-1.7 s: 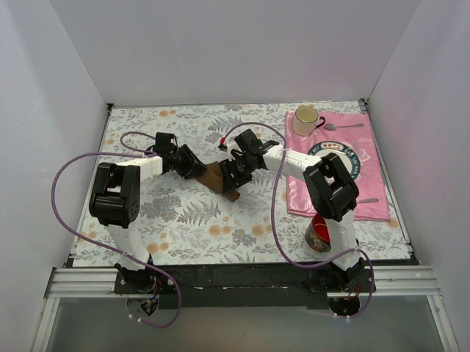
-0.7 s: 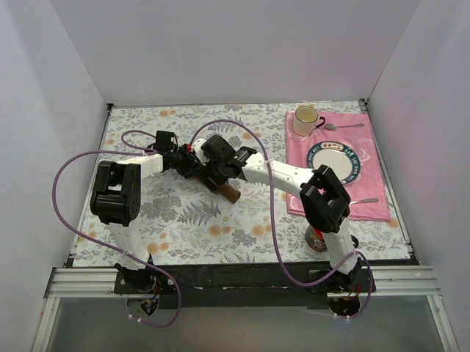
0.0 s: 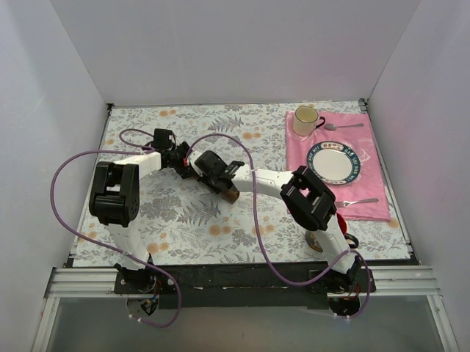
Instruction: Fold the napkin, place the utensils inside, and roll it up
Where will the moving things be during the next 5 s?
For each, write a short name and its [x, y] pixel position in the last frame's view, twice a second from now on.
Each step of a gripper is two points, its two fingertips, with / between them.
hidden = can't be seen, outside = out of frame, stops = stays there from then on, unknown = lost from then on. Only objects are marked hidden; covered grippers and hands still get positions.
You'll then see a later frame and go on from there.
brown rolled napkin: [213, 184] [210, 185] [211, 185] [213, 186] [210, 187] [213, 186] [216, 182] [219, 180] stops
robot's left gripper: [198, 173]/[205, 165] [182, 177]/[194, 165] [188, 183]/[201, 168] [199, 180]/[203, 176] [201, 180]/[204, 177] [199, 182]/[205, 175] [192, 170]/[204, 161] [206, 169]/[214, 161] stops
robot's right gripper: [216, 185]/[218, 182] [207, 189]/[210, 187] [210, 187]/[213, 187] [209, 189]/[214, 187] [204, 197]/[216, 182] [212, 188]/[215, 185] [215, 185]/[217, 184] [216, 186]/[218, 186] [217, 185]/[225, 183] [228, 188]/[232, 186] [219, 189]/[229, 176]

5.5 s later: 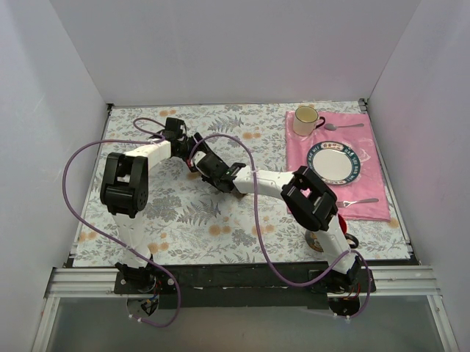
brown rolled napkin: [221, 177] [221, 175] [220, 180] [219, 184] [219, 186] [217, 187] [219, 186] [220, 181] [221, 185] [222, 188] [224, 189]
robot's left gripper: [208, 168]/[217, 158] [189, 164]/[200, 152] [197, 172]/[207, 160] [205, 175]/[213, 168] [207, 173]/[210, 170] [206, 174]/[209, 171] [204, 173]/[208, 170] [194, 163]/[207, 155] [212, 159]/[219, 151] [211, 177]/[219, 170] [211, 180]/[218, 173]
robot's right gripper: [224, 182]/[227, 178] [222, 181]/[225, 178] [219, 182]/[222, 182] [217, 186]/[220, 186] [213, 186]/[223, 180] [211, 188]/[220, 179] [216, 183]/[218, 181] [220, 182]/[222, 181] [218, 187]/[220, 187] [219, 187]/[223, 187] [220, 186]/[228, 185]

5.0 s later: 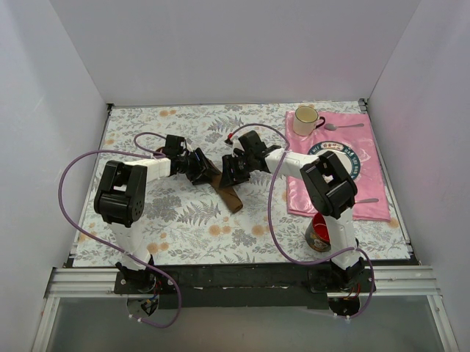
robot's left gripper: [211, 180]/[218, 173] [211, 180]/[218, 173] [213, 170]/[218, 163] [215, 159]/[216, 155] [213, 166]/[214, 163] [212, 161]/[214, 158] [214, 153]/[218, 149] [220, 176]/[223, 172] [220, 176]/[223, 172] [220, 176]/[223, 172] [218, 172]/[222, 167]
robot's right gripper: [220, 186]/[228, 185] [221, 182]/[226, 181] [223, 185]/[225, 184] [223, 185]/[225, 184] [223, 184]/[225, 184] [223, 184]/[225, 184] [223, 184]/[224, 184] [222, 185]/[225, 184] [226, 193]/[233, 191] [227, 194]/[235, 191] [229, 202]/[237, 198]

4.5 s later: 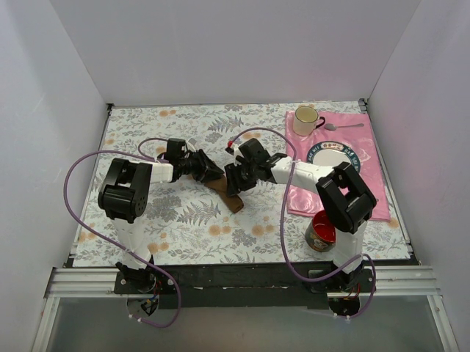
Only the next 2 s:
robot's left gripper: [220, 176]/[223, 172] [218, 172]/[222, 167] [214, 174]/[218, 168] [206, 177]/[213, 170] [225, 151]/[241, 149]
robot's right gripper: [227, 194]/[235, 191] [229, 202]/[237, 198] [224, 195]/[234, 190] [228, 169]/[242, 162] [277, 165]/[303, 160]

